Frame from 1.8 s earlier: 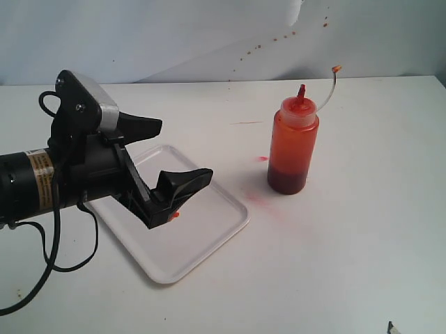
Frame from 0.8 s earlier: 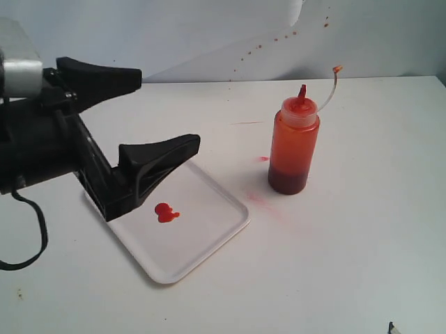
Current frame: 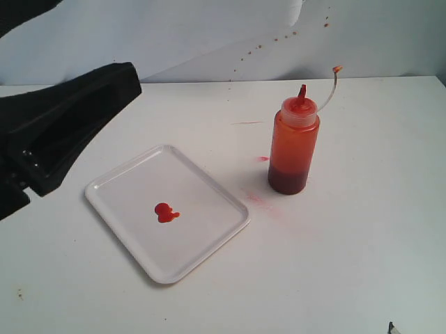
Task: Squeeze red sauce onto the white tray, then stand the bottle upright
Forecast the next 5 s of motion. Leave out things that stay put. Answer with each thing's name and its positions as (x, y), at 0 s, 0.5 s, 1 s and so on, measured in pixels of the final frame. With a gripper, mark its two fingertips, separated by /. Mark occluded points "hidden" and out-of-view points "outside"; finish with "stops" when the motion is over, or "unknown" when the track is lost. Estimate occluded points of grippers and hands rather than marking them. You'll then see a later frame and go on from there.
robot's left gripper: outside/(131, 71) (86, 16)/(96, 29) (91, 23)/(92, 24) (91, 23)/(92, 24) (91, 23)/(92, 24) outside outside outside outside outside outside

